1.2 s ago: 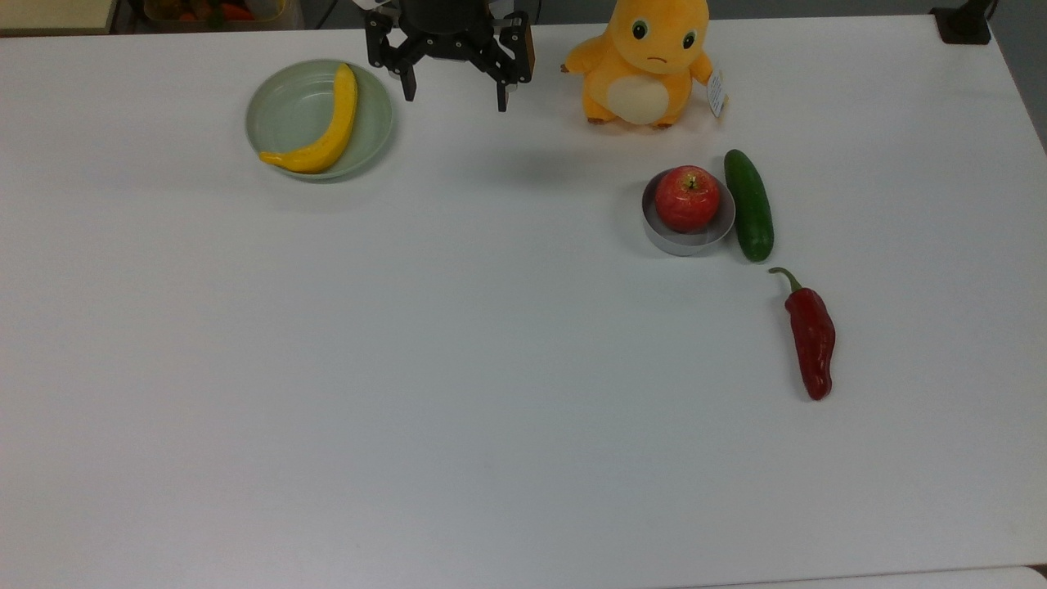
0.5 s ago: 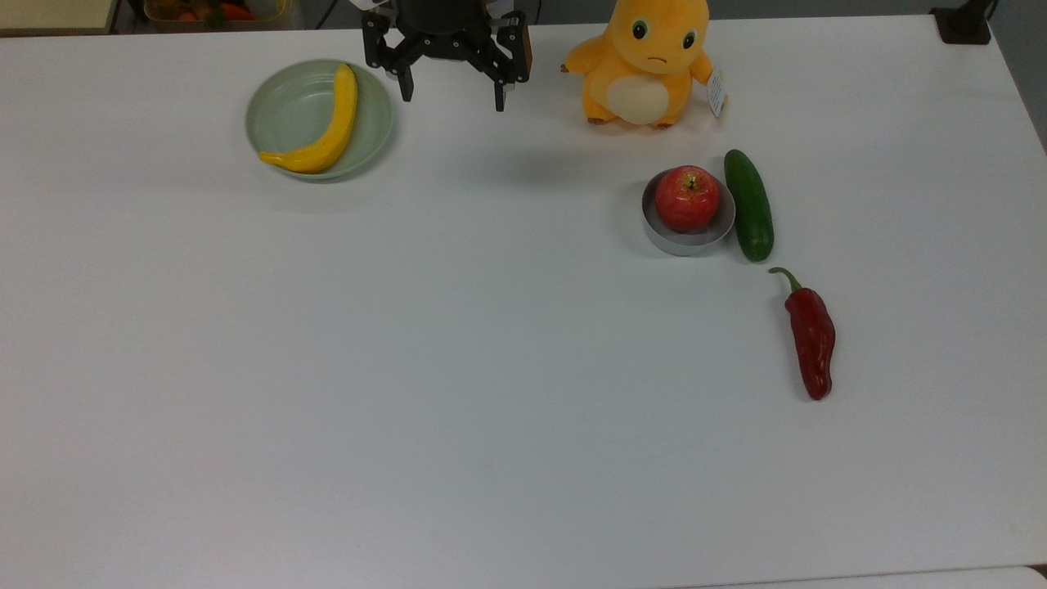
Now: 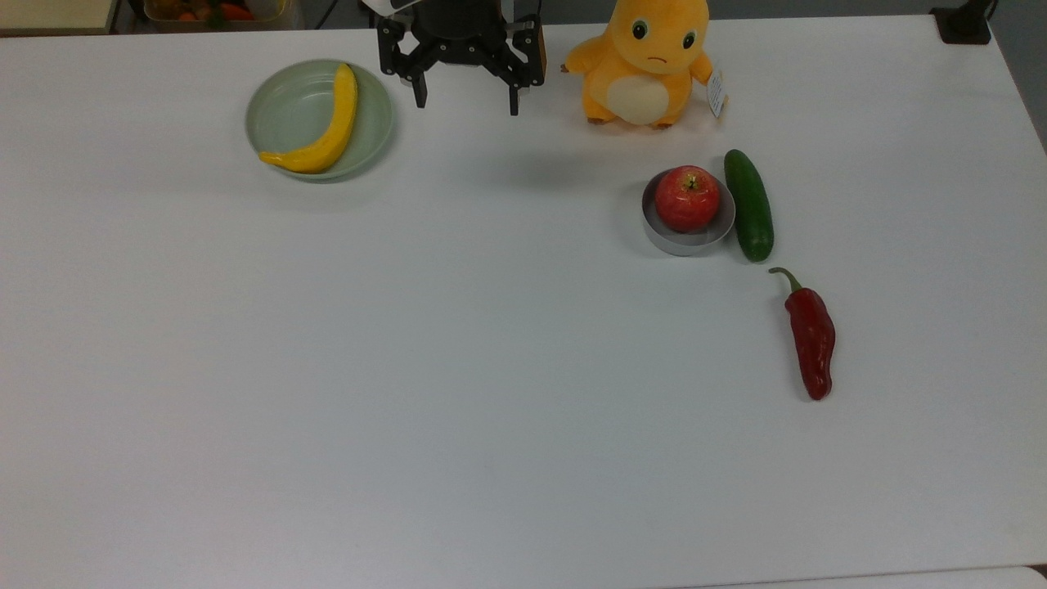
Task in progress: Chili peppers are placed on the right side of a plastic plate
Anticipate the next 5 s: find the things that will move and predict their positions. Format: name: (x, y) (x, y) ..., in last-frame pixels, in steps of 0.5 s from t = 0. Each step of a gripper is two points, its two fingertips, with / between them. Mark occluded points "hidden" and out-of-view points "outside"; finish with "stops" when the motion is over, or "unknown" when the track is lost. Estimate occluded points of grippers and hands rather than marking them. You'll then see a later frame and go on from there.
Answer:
red chili pepper: (810, 335) (810, 335) (810, 335) (810, 335) (810, 335) (810, 335) (810, 335) (810, 336) (809, 344) (777, 354) (674, 347)
gripper: (426, 100)/(510, 107) (494, 176)/(575, 191) (591, 243)/(676, 259) (699, 289)/(784, 301) (766, 291)/(847, 298) (780, 303)/(859, 306) (775, 323)/(851, 324) (784, 332)/(840, 332) (796, 336)/(828, 336) (775, 351)/(811, 353) (669, 341)/(707, 346)

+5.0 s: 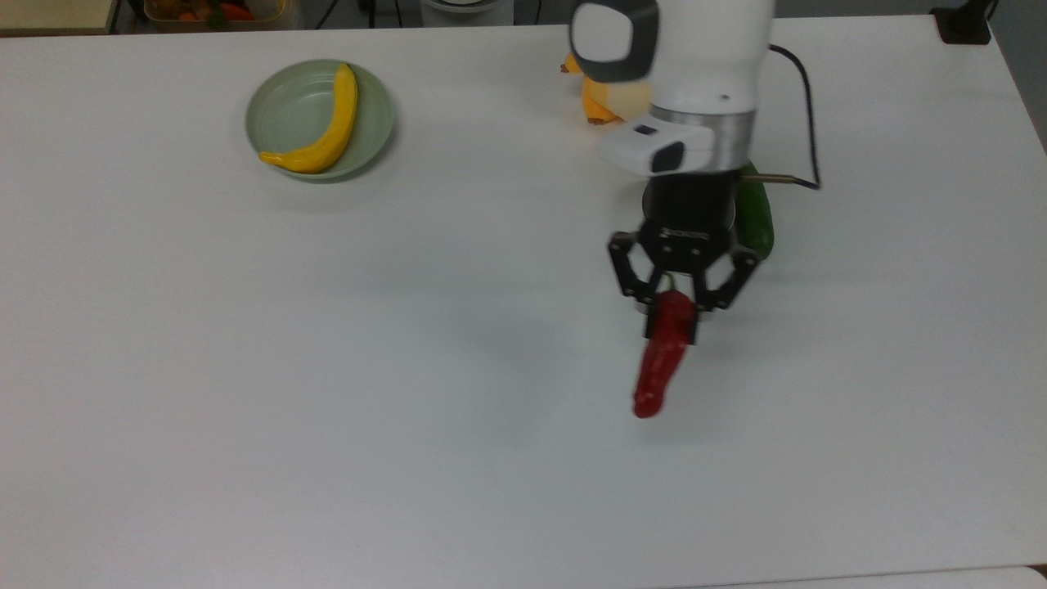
red chili pepper: (664, 347) (540, 266) (359, 159) (244, 109) (200, 88) (209, 105) (220, 123) stops
gripper: (653, 336)/(691, 341) (526, 255)/(561, 260) (345, 146)/(381, 148) (192, 83)/(227, 85) (184, 65)/(216, 66) (198, 93)/(227, 92) (188, 102)/(238, 101) (177, 104)/(247, 103) (239, 131)/(314, 145) (371, 151)/(451, 160) (460, 127)/(541, 127)

